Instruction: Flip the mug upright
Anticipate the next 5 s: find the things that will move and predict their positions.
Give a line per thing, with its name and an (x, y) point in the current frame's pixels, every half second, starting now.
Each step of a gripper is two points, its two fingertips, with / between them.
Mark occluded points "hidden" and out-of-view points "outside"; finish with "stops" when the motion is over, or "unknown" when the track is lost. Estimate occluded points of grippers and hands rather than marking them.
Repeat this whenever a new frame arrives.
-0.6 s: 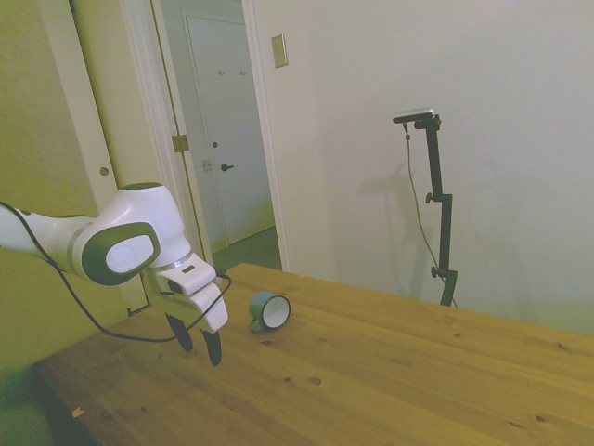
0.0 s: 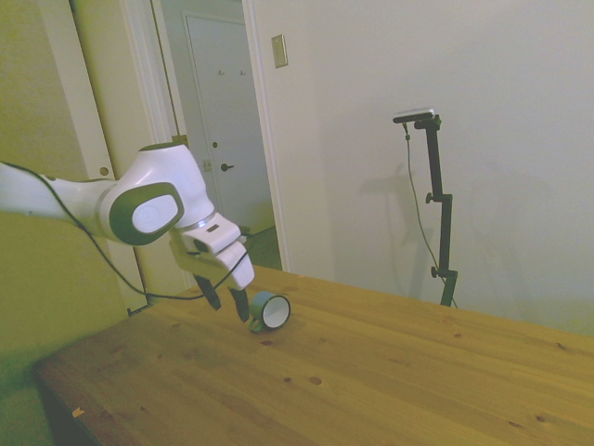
gripper: (244, 321)/(220, 309) (295, 291)/(272, 280) (292, 291)/(270, 276) (291, 306)/(270, 287) (280, 312)/(259, 292) (272, 308)/(251, 287) (271, 311)/(251, 289) (267, 309)/(246, 288) (263, 305)/(250, 293) (260, 303)/(255, 298) (256, 298)/(256, 298)

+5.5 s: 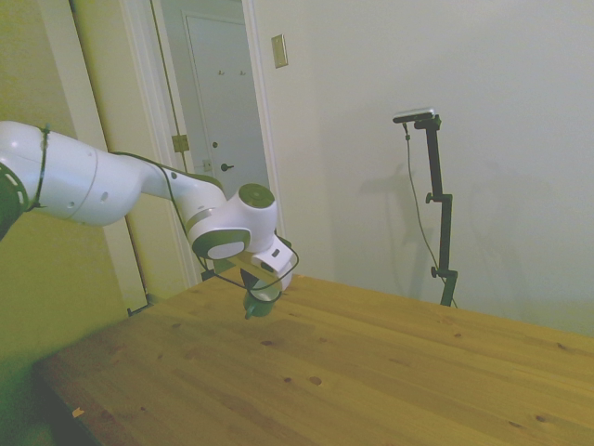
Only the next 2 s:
teal enamel mug: (262, 298) (268, 298) (284, 321) (290, 330) (292, 332)
gripper: (254, 288)/(254, 288) (261, 290)/(261, 290) (278, 315)/(278, 315) (283, 324)/(283, 324) (286, 320)/(281, 318)

